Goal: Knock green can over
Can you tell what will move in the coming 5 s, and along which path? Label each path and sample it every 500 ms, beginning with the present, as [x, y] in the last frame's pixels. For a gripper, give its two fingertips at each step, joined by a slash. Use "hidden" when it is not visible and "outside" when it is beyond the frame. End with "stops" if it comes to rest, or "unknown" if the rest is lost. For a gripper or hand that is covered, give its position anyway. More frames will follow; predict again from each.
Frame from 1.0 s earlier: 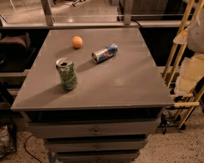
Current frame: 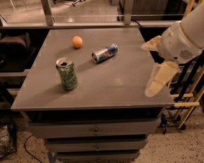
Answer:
green can: [67, 74] [67, 74] [67, 74] [67, 74] [67, 74] [67, 74] [67, 74] [67, 74] [62, 69] stops
robot gripper: [142, 47]/[148, 95] [118, 47]/[125, 94] [112, 46]/[120, 94] [103, 50]/[109, 97] [92, 53]/[98, 97] [84, 55]/[89, 97] [79, 57]/[83, 97] [71, 58]/[75, 91] [64, 62]/[67, 79] [63, 61]/[66, 77] [63, 61]/[66, 76]

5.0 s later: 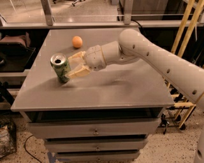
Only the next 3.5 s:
green can: [62, 68] [72, 62] [75, 59] [74, 62] [71, 68] [69, 75] [68, 77] [72, 78]
robot gripper: [63, 61]/[66, 76] [73, 55]/[76, 70] [76, 53]/[81, 66] [75, 55]/[81, 67] [71, 61]/[78, 72] [67, 67]/[76, 76] [66, 69]/[75, 78] [69, 72]/[79, 81]

